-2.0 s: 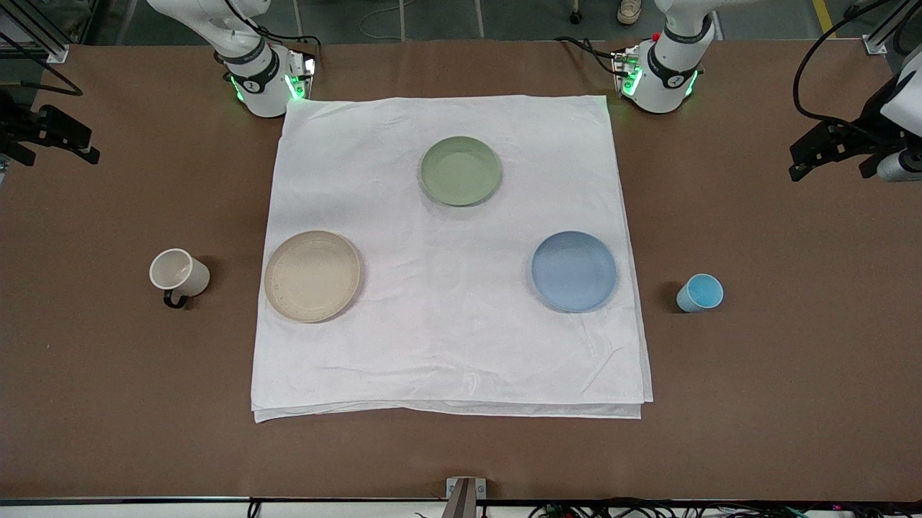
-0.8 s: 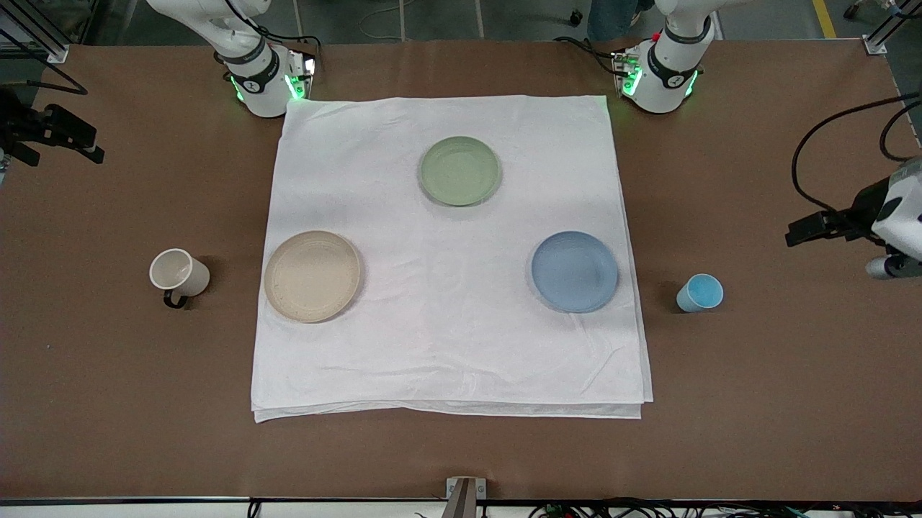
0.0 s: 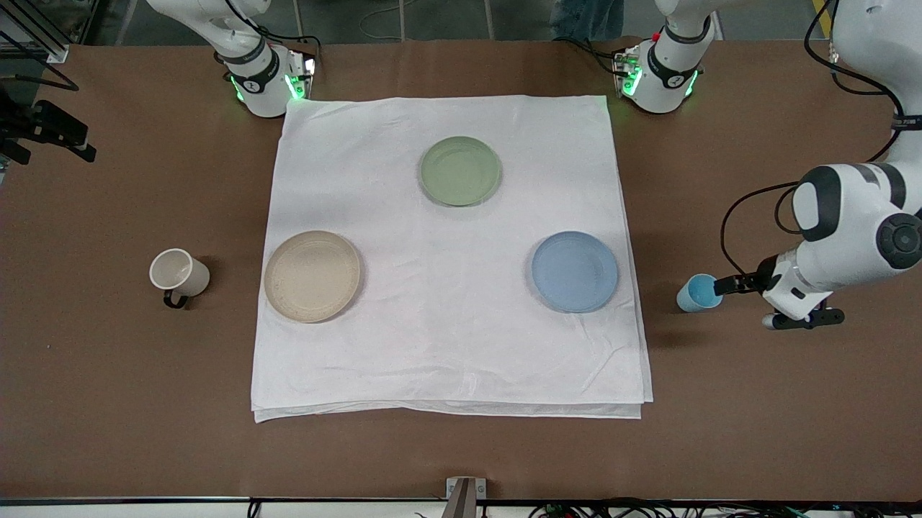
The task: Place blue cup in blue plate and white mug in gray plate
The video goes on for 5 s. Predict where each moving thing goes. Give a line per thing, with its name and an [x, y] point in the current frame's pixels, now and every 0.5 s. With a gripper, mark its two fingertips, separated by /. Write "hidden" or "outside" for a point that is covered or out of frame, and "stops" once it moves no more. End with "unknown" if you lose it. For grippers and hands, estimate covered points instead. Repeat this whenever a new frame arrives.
blue cup: [700, 294] [700, 294] [690, 291] [668, 287] [617, 269] [578, 256] stops
white mug with black handle: [179, 275] [179, 275] [179, 275] [179, 275] [179, 275] [179, 275] [179, 275] [180, 273] [177, 272] [215, 269] [271, 263]
robot's left gripper: [717, 291]/[757, 287] [706, 283]/[739, 280] [708, 287]/[721, 286] [705, 292]/[706, 292] [622, 264]/[623, 264] [588, 253]/[597, 251] [591, 269]/[627, 260] [691, 290]/[737, 279] [784, 252]/[842, 248] [793, 217]/[857, 211] [794, 218]/[858, 212]
robot's right gripper: [31, 159]/[92, 156] [31, 159]/[91, 157] [27, 197]/[84, 197] [52, 269]/[100, 275] [101, 304]/[143, 309] [134, 299]/[172, 303] [149, 295]/[185, 300] [167, 295]/[184, 296] [168, 297]/[172, 297] [210, 295]/[213, 296] [269, 285]/[272, 286]

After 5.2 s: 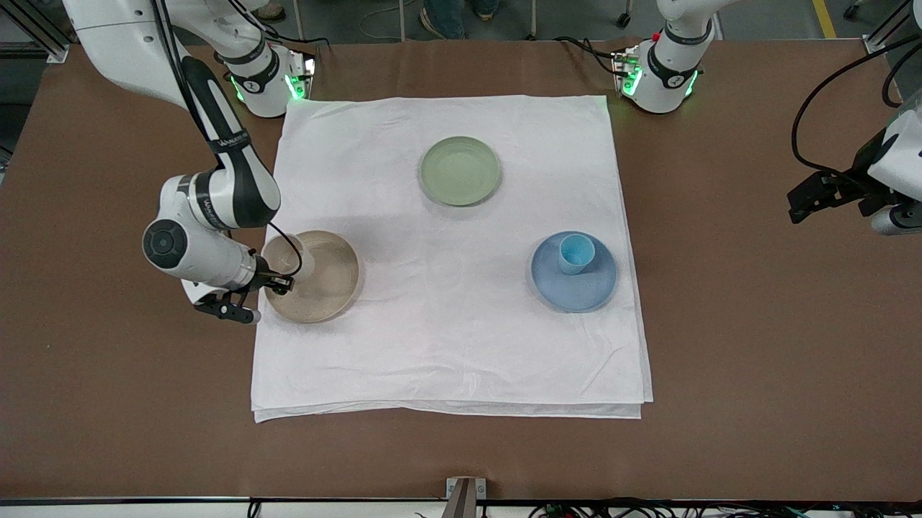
robot's left gripper: [795, 218]/[858, 212] [792, 220]/[855, 214] [791, 220]/[854, 214] [790, 220]/[853, 214] [791, 220]/[854, 214] [788, 217]/[852, 212] [778, 187]/[841, 183] [771, 178]/[833, 174] [756, 178]/[815, 177] stops
robot's right gripper: [281, 283]/[284, 284] [292, 285]/[296, 286] [296, 286]/[301, 287] [282, 291]/[308, 296] [216, 296]/[256, 303] [167, 297]/[209, 302] [84, 277]/[131, 278] [45, 277]/[102, 277] [74, 264]/[131, 260] [53, 240]/[110, 238] [47, 201]/[105, 198]

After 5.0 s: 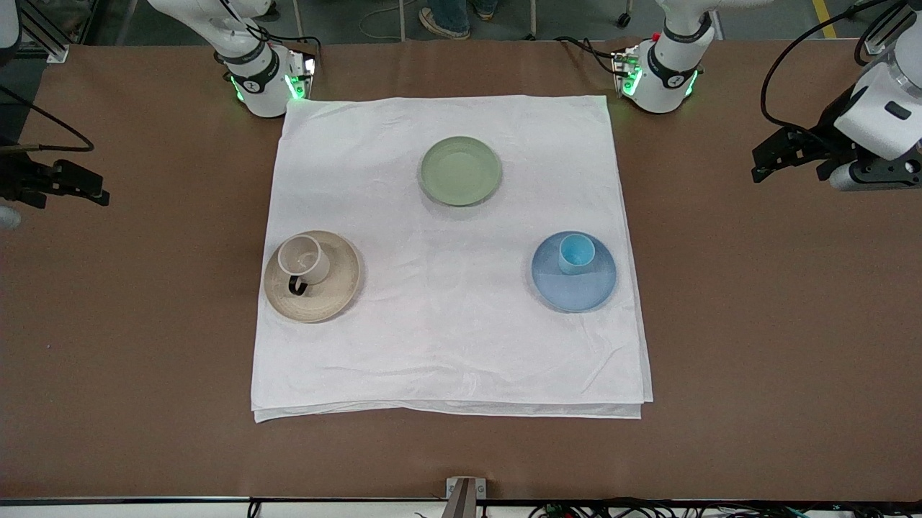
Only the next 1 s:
robot's right gripper: [47, 203]/[105, 200] [35, 173]/[94, 171] [21, 168]/[83, 165]

